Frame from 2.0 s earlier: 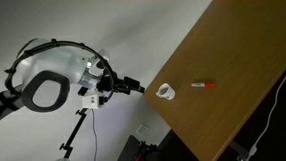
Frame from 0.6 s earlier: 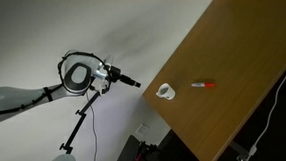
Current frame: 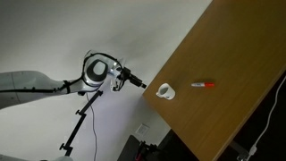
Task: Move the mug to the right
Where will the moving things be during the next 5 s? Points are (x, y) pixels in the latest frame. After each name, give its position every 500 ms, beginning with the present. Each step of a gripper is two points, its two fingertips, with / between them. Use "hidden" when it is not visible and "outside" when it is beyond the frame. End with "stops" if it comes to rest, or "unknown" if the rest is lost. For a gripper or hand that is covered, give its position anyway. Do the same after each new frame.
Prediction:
white mug: (166, 92) (166, 92) (166, 92) (166, 92) (166, 92) (166, 92) (166, 92) (166, 92) (166, 92) (168, 90) (173, 91)
gripper: (146, 86)/(142, 82) (149, 87)/(144, 82) (152, 89)/(148, 84) (155, 93)/(151, 88) (161, 95)/(155, 89) (165, 97)/(159, 91) (169, 97)/(163, 91) (172, 96)/(167, 92) (171, 94)/(170, 93) (172, 94)/(171, 93) (176, 94)/(175, 93)

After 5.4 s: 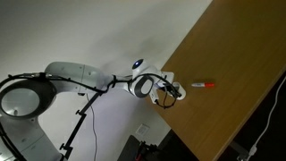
white mug: (177, 91) (185, 99) (194, 105) (201, 109) (203, 107) (202, 104) stops
gripper: (181, 96)/(180, 95) (189, 103)/(188, 102) (198, 114)/(197, 112) (205, 118)/(204, 116) (207, 114)/(206, 112) (207, 111)/(206, 109) (207, 110)/(205, 109) (209, 111)/(206, 107) (210, 110)/(202, 101) (201, 112)/(192, 102) (183, 115)/(172, 103)

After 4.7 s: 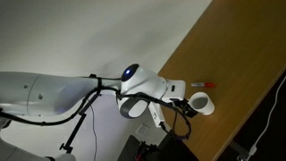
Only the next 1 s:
gripper: (196, 113)/(187, 103) (175, 113)/(163, 103) (158, 109)/(147, 103)

